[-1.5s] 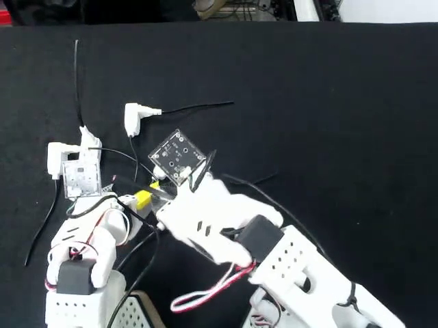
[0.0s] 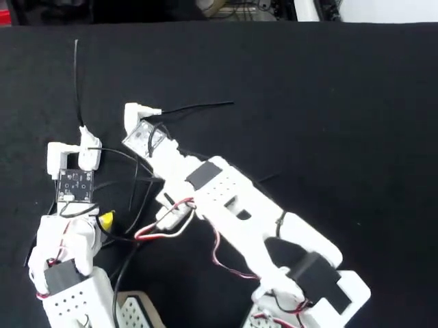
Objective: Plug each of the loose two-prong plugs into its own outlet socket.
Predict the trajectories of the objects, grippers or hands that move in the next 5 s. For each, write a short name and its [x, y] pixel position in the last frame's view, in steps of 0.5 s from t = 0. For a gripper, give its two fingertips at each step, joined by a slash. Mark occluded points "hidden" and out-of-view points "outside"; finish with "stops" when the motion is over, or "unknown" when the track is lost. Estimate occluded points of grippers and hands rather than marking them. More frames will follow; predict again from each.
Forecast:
left gripper: [113, 212]/[103, 214] [113, 212]/[103, 214] [113, 212]/[103, 214] [109, 210]/[100, 212] [104, 208]/[95, 209] [98, 206]/[90, 206] [97, 206]/[88, 206] [98, 207]/[90, 207] stops
right gripper: [169, 182]/[157, 197] [170, 184]/[160, 200] [172, 186]/[162, 203] [192, 186]/[182, 200] [224, 184]/[212, 195] [256, 182]/[242, 189] [269, 190]/[255, 195] [269, 202]/[256, 208] [270, 215]/[257, 222] stops

